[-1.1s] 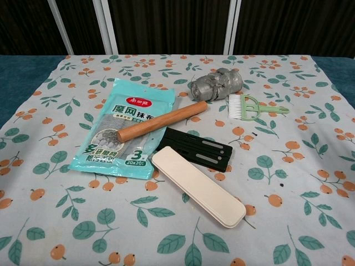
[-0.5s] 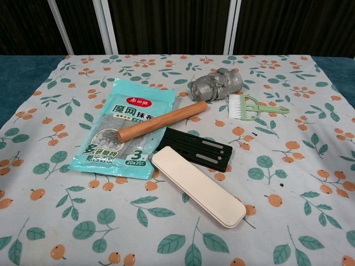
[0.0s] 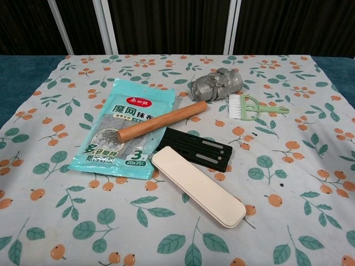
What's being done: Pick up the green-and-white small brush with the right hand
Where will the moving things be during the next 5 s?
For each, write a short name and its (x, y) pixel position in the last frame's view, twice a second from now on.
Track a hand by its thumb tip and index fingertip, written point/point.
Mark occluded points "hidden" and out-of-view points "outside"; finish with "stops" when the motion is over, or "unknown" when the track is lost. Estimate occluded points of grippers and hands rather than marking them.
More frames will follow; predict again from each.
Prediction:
green-and-white small brush: (255, 108) (255, 108) (255, 108) (255, 108) (255, 108) (255, 108) (254, 108) (252, 109) (249, 106) (265, 92) (282, 68)
right robot hand: outside (329, 109)/(316, 71) (280, 98)/(270, 65) (266, 102)/(263, 82) (265, 111)/(263, 96) (263, 112)/(263, 102) (259, 112)/(262, 104) (257, 113)/(260, 106) (258, 110)/(259, 104) (275, 98)/(276, 91) (293, 76)/(295, 68)

